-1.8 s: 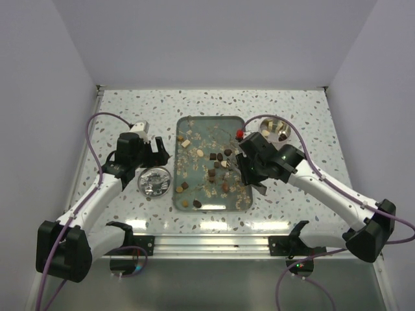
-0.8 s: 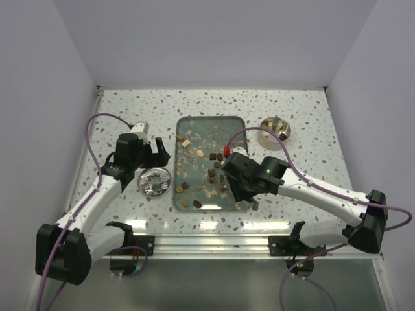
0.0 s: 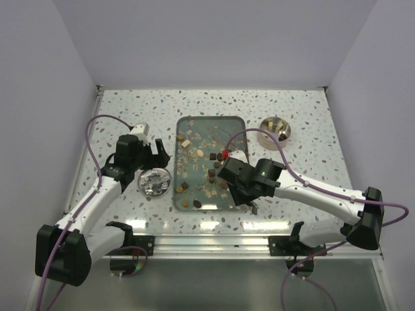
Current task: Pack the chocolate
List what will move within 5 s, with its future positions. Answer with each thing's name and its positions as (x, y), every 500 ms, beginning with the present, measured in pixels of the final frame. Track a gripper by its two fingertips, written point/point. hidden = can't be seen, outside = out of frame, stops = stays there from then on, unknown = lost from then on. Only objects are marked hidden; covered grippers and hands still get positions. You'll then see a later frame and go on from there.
metal tongs: (239, 197) (237, 198) (237, 198) (237, 193) (245, 166) (274, 140) (283, 134) (275, 141) (253, 164) (248, 170) (246, 172)
light brown chocolate: (224, 185) (223, 185) hidden hidden hidden hidden hidden (274, 128) hidden (274, 128) (274, 128)
robot's right gripper: (237, 200)/(245, 196) (235, 199)/(243, 196) (234, 199)/(241, 195) (235, 198)/(240, 196) (242, 170)/(247, 168) (277, 140)/(283, 140) (281, 136)/(290, 136) (278, 135)/(287, 135) (248, 167)/(256, 164) (244, 172)/(252, 169) (242, 174)/(250, 171)

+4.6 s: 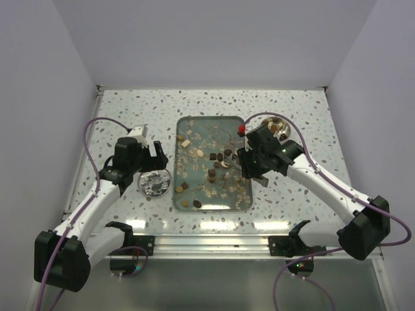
metal tongs: (247, 171) (245, 173) (243, 175) (243, 172) (252, 159) (271, 140) (283, 134) (282, 134) (265, 143) (245, 155) (239, 158)
white oval chocolate: (226, 164) (225, 164) (224, 164) (225, 161) (236, 146) (261, 125) (273, 122) (272, 124) hidden hidden hidden
robot's right gripper: (243, 174)/(251, 171) (241, 175)/(249, 171) (240, 177)/(247, 173) (241, 176)/(245, 174) (246, 165)/(250, 163) (270, 140)/(275, 139) (283, 137)/(290, 136) (283, 137)/(290, 136) (254, 148)/(260, 146) (241, 160)/(249, 157) (237, 161)/(246, 158)

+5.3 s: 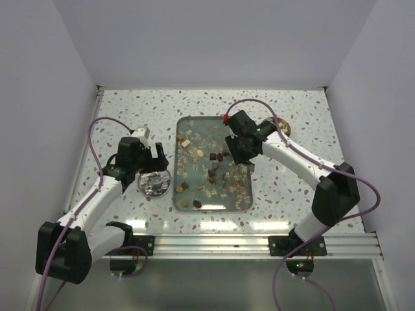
metal tongs: (238, 158) (239, 148) (264, 136) (282, 132) (283, 133) (272, 137) (234, 155) (231, 160) stops
dark heart-shaped chocolate: (226, 154) (227, 141) (255, 127) hidden (265, 134) hidden hidden hidden hidden hidden hidden
robot's right gripper: (237, 162)/(243, 159) (238, 152)/(243, 149) (261, 138)/(267, 137) (284, 133)/(290, 132) (282, 135)/(290, 134) (266, 141)/(273, 139) (231, 161)/(238, 159) (228, 165)/(235, 162) stops

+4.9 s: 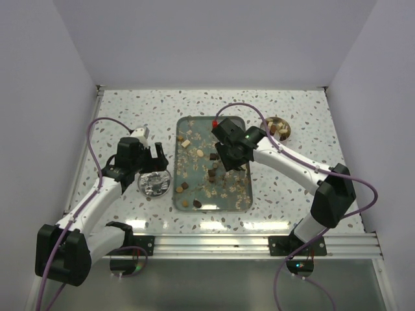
metal tongs: (230, 161) (243, 151) (257, 141) (268, 135) (278, 133) (280, 133) (242, 148) (222, 158) stops
dark oval chocolate: (219, 157) hidden hidden hidden hidden (270, 137) hidden hidden hidden (270, 137) (270, 137)
robot's right gripper: (228, 167)/(235, 164) (230, 167)/(235, 165) (239, 151)/(244, 149) (277, 135)/(282, 135) (279, 135)/(287, 134) (280, 135)/(288, 134) (239, 152)/(245, 150) (221, 166)/(227, 163) (221, 163)/(228, 159) (220, 164)/(228, 161) (220, 166)/(226, 163)

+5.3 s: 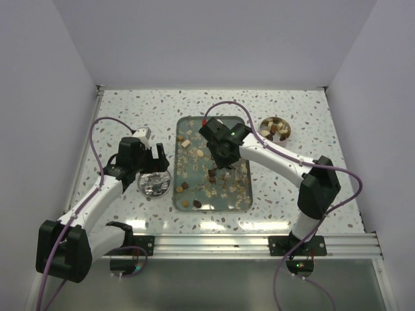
metal tongs: (222, 160) (243, 143) (283, 130) (283, 130) (289, 131) (313, 133) (307, 152) (302, 164) (299, 169) stops
robot's right gripper: (223, 165)/(228, 163) (243, 148)/(248, 147) (282, 131)/(287, 131) (280, 134)/(288, 134) (287, 133)/(294, 133) (308, 141)/(316, 142) (303, 161)/(309, 161) (297, 171)/(304, 173) (292, 172)/(303, 174) (290, 171)/(306, 175) (291, 167)/(308, 172)

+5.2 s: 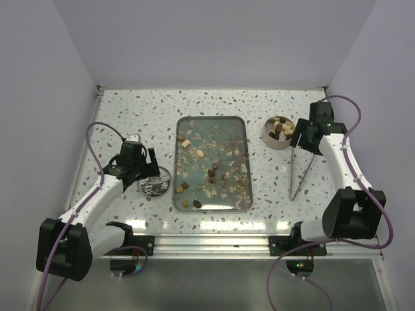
round embossed silver lid: (155, 182) (155, 182) (155, 182) (154, 177) (153, 159) (167, 146) (194, 140) (204, 136) (208, 135) (218, 132) (215, 137)
robot's left gripper: (135, 174)/(156, 169) (130, 187)/(150, 178) (132, 189)/(141, 183) (136, 189)/(137, 189) (137, 179)/(137, 178) (145, 148)/(145, 148) (181, 136)/(182, 136) (188, 134)/(188, 134) (188, 136)/(192, 136) (182, 138)/(194, 133) (194, 144)/(200, 128)
robot's right gripper: (295, 146)/(313, 152) (298, 137)/(315, 142) (299, 132)/(315, 137) (299, 129)/(315, 134) (294, 130)/(310, 133) (246, 130)/(258, 129) (219, 134)/(229, 131) (212, 142)/(222, 139) (213, 144)/(215, 143) (229, 139)/(231, 138) (223, 143)/(225, 142)

